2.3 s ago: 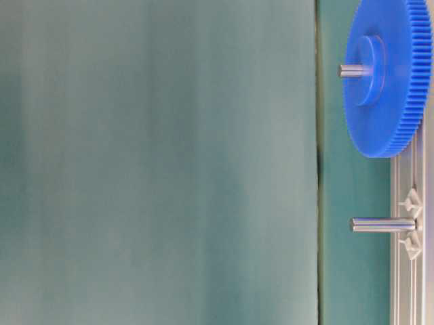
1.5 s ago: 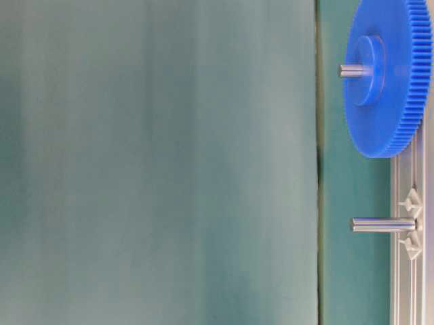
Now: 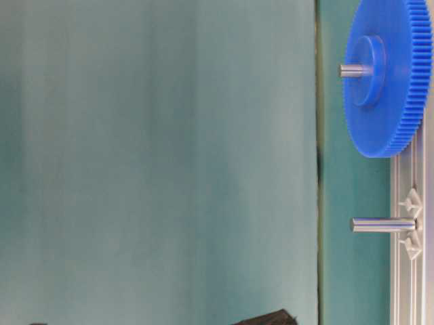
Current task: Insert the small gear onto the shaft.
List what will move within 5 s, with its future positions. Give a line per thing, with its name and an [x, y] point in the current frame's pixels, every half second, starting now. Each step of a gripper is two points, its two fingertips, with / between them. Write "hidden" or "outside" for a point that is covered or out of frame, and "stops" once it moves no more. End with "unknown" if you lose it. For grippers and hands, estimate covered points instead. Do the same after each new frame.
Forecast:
black robot gripper: [294, 321]/[289, 316] [343, 293]/[337, 288] [386, 274]/[381, 269] [417, 266]/[412, 261] [433, 253]/[430, 248] outside outside outside outside outside outside

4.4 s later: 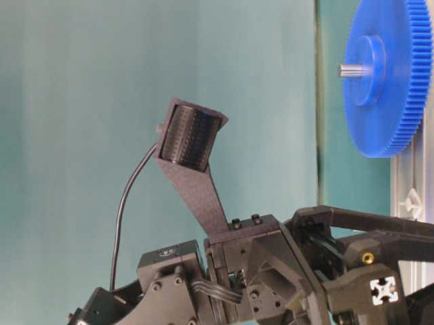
small blue gear: hidden hidden hidden hidden hidden hidden hidden [418, 243] [371, 244] [345, 238] [323, 234]
black robot gripper: outside outside outside outside outside outside outside [423, 267]/[410, 240] [366, 258]/[341, 235] [339, 247]/[318, 227] [317, 238]/[299, 222]

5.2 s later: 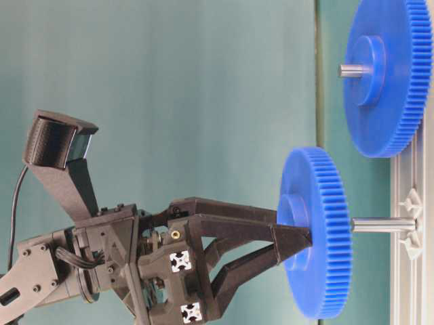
small blue gear: [316, 233] [301, 224] [303, 224] [325, 228] [341, 228] [351, 227] [355, 227] [357, 227] [364, 227] [377, 227] [388, 227]
black robot gripper: [311, 237]/[294, 222] [295, 227]/[281, 215] [298, 227]/[284, 215] [320, 231]/[303, 217] [337, 231]/[319, 218] [348, 229]/[329, 217] [352, 228]/[334, 217] [353, 228]/[336, 217] [360, 229]/[342, 219] [369, 245]/[344, 230] [361, 253]/[332, 238]

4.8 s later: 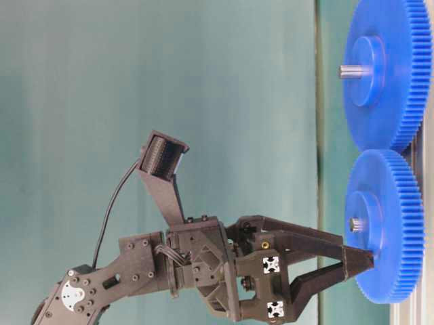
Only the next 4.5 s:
small blue gear: [386, 227] [392, 226] [399, 226] stops
black robot gripper: [373, 259]/[342, 242] [344, 244]/[317, 231] [315, 228]/[293, 221] [311, 227]/[288, 219] [296, 226]/[275, 215] [274, 227]/[255, 215] stops

